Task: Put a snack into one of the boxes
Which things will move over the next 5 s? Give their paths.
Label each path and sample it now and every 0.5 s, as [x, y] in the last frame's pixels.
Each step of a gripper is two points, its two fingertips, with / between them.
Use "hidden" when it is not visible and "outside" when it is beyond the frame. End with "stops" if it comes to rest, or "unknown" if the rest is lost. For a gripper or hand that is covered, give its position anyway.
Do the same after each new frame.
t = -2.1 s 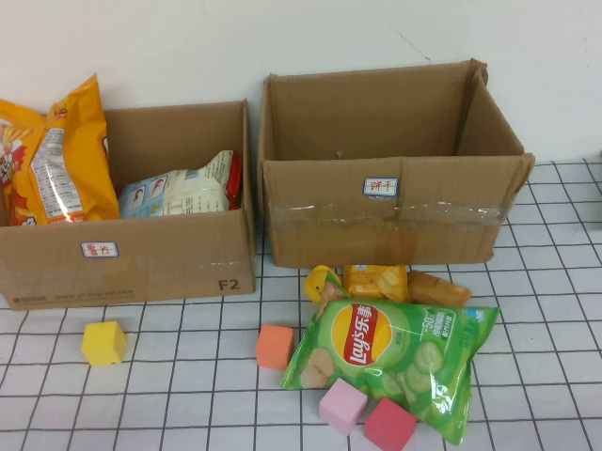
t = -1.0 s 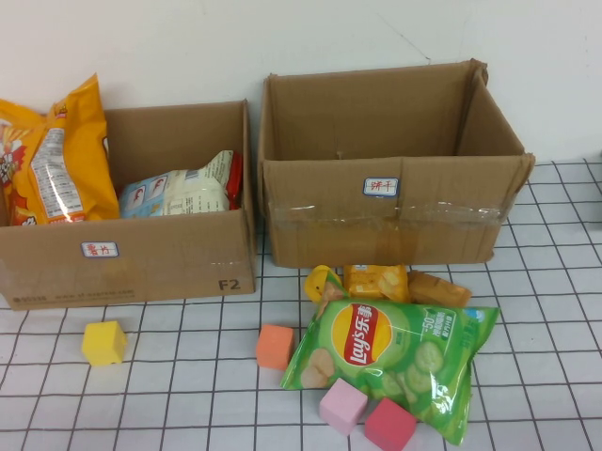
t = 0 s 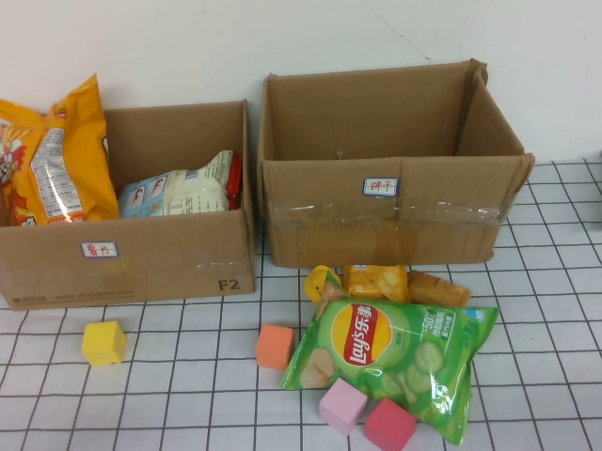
green Lay's chip bag: [392, 354] [392, 354] [392, 354] [392, 354] [392, 354] [392, 354] [392, 354] [392, 354] [392, 354] [384, 353] [385, 319]
robot's left gripper: outside outside outside [12, 264]/[12, 264] [222, 264]/[222, 264] [370, 277]/[372, 281] [414, 302]/[451, 334] [451, 306]/[498, 362] [488, 293]/[535, 351] [463, 315]/[511, 365] [440, 325]/[443, 328]

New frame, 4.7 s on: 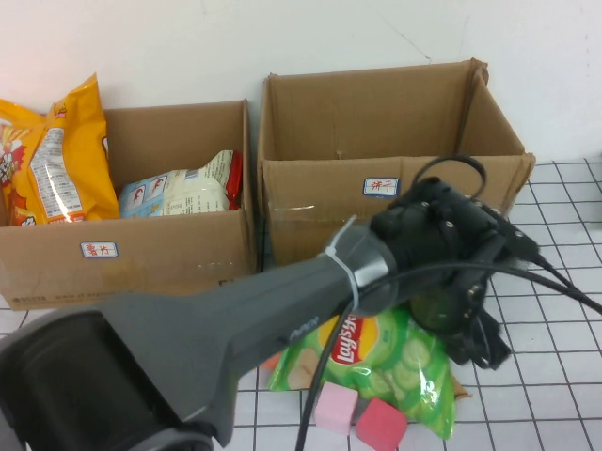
green Lay's chip bag: [378, 352] [390, 297] [285, 166] [187, 39] [165, 60] [160, 118] [157, 153] stops
robot's left gripper: [445, 327]/[484, 362] [461, 287]/[462, 288] [389, 100]/[390, 101] outside [160, 4]/[166, 4] [153, 71]/[196, 72] [37, 123]/[38, 123] outside outside outside outside
robot's right gripper: outside outside outside outside outside outside outside outside [534, 292]/[534, 292] [435, 318]/[440, 311] [395, 373]/[438, 342]

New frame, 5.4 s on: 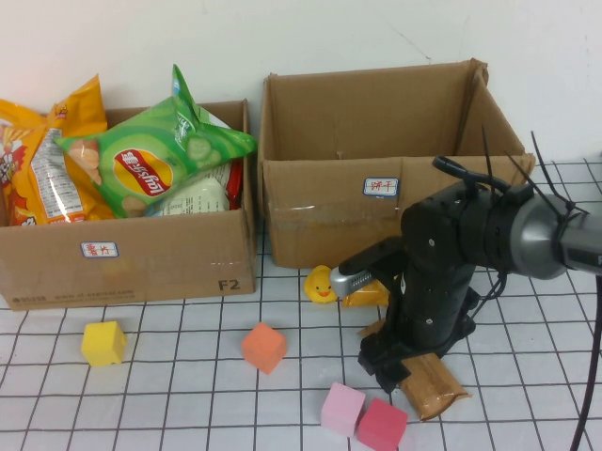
long brown snack packet: [415, 365] [414, 362] [412, 224] [408, 104] hidden hidden hidden hidden hidden hidden hidden
robot's right gripper: [387, 386]/[430, 356] [393, 376]/[425, 354] [393, 236]/[431, 212] [387, 58]/[429, 45] [401, 97]/[444, 85] [548, 20]/[548, 20] outside outside outside outside outside

